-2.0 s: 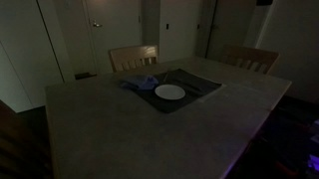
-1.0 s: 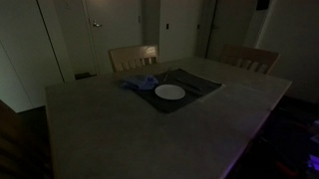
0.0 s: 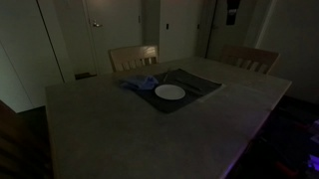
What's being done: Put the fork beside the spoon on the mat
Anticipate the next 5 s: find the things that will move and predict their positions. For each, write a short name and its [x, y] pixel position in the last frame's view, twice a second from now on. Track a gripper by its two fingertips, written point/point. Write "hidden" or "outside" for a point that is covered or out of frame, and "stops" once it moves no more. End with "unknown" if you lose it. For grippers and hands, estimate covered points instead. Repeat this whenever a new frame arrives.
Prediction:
gripper: [229, 22]/[230, 24] [229, 22]/[229, 23] [207, 22]/[198, 19] [186, 29]/[174, 22] [186, 31]/[173, 24] [185, 47]/[171, 41] [179, 54]/[164, 51] [176, 55]/[161, 52] [176, 60]/[160, 58] [171, 68]/[157, 66] [172, 72]/[159, 70]

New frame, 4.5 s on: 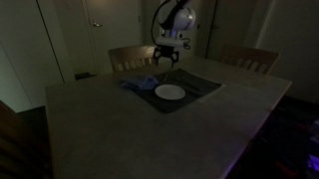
metal fork: [167, 74] [167, 74] [167, 74] [167, 74] [167, 74] [171, 71] [175, 67] [179, 64] [181, 64] [184, 66] [185, 67]
gripper: [171, 68]/[158, 66] [172, 72]/[159, 70] [174, 73]/[161, 72] [172, 75]/[164, 74] [169, 75]/[167, 74] [168, 74]/[167, 74] [175, 68]/[174, 68] [180, 64]/[179, 64] [181, 65]/[180, 65] [185, 67]/[184, 67] [185, 68]/[184, 68]

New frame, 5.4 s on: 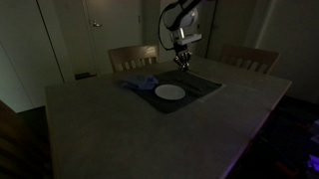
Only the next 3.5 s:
metal fork: [187, 70] [191, 73] [195, 74] [194, 77] [195, 80] stops
gripper: [187, 70]/[186, 71] [190, 73]/[189, 73] [193, 74]/[193, 75] [191, 77]/[191, 77] [191, 79]/[191, 79] [195, 82]/[194, 82] [192, 81]/[191, 81] [193, 81]/[191, 82]

